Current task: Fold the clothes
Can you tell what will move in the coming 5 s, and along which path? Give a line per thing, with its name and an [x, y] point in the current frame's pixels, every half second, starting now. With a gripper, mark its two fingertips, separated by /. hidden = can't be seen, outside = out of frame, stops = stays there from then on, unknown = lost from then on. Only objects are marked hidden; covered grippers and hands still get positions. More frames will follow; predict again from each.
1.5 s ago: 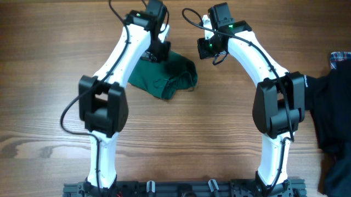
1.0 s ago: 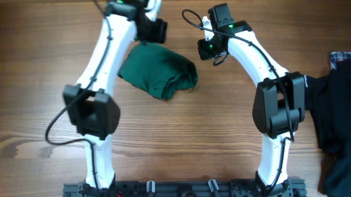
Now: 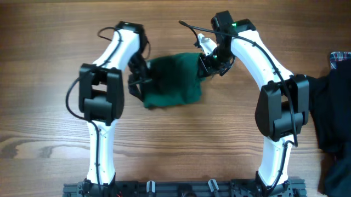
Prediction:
green garment with straps: [173, 80] [174, 81] [174, 82] [172, 70] [173, 70] [172, 70] [171, 68] [170, 67] [170, 66] [171, 66] [174, 68]
robot's left gripper: [144, 100]/[164, 94] [150, 70]/[166, 65] [162, 51]/[163, 51] [154, 62]/[162, 64] [132, 34]/[147, 36] [128, 37]/[128, 37] [131, 51]/[142, 51] [144, 56]/[164, 58] [150, 59]/[169, 62] [156, 59]/[174, 63] [171, 67]/[172, 67]
robot's right gripper: [199, 76]/[204, 74] [199, 85]/[199, 85] [199, 103]/[200, 103] [204, 68]/[205, 68] [217, 59]/[217, 59] [196, 82]/[196, 82] [197, 54]/[198, 54] [204, 63]/[204, 63] [189, 61]/[190, 60] [189, 66]/[189, 66] [190, 66]/[190, 66]

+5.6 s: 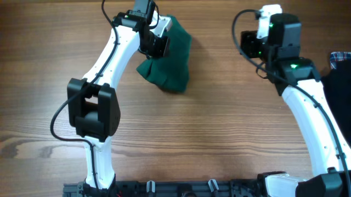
green garment with straps: [167, 55] [159, 54] [131, 51] [89, 48] [71, 51] [57, 54] [52, 56] [28, 65] stops
robot's left gripper: [166, 52]/[167, 52] [163, 52]/[163, 53] [133, 48]/[134, 48] [63, 46]/[63, 46] [19, 72]/[20, 72] [79, 38]/[80, 38] [48, 58]/[49, 59] outside/[24, 67] outside outside [12, 45]/[12, 45]
robot's right gripper: [243, 34]/[267, 32] [246, 35]/[278, 33] stops

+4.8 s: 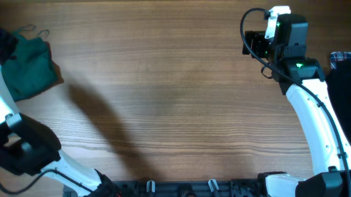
green garment with straps: [27, 66] [29, 65] [26, 64] [26, 64] [27, 65] [27, 66] [30, 73] [32, 78] [31, 74] [26, 76] [21, 77]
robot's left gripper: [9, 45]/[9, 45] [13, 50]/[13, 50] [17, 65]/[18, 65] [27, 56]/[27, 56] [49, 63]/[49, 63] [32, 69]/[32, 69] [46, 92]/[46, 92] [44, 72]/[44, 72] [63, 90]/[63, 90] [37, 102]/[37, 101] [60, 83]/[60, 83]

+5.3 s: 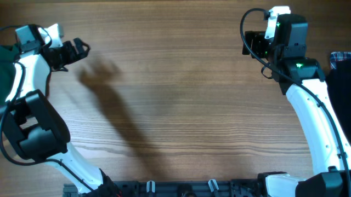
robot's left gripper: [69, 58]/[89, 49] [82, 53]/[100, 46] stops
robot's right gripper: [246, 35]/[277, 34] [246, 35]/[277, 34] [246, 35]/[277, 34] [246, 35]/[277, 34] [246, 35]/[277, 34] [246, 35]/[277, 34] [246, 35]/[277, 34] [246, 35]/[277, 34] [259, 15]/[301, 3] [252, 97]/[292, 83] [235, 107]/[263, 97]

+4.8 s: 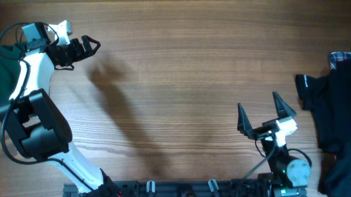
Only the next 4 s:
robot's left gripper: [82, 53]/[100, 45] [82, 53]/[100, 45] [83, 54]/[100, 46] [120, 21]/[144, 28] [126, 60]/[151, 67] [126, 95]/[150, 104] [123, 106]/[147, 115] [103, 105]/[131, 109] [96, 103]/[125, 106]
robot's right gripper: [240, 104]/[271, 92] [234, 108]/[262, 98] stops

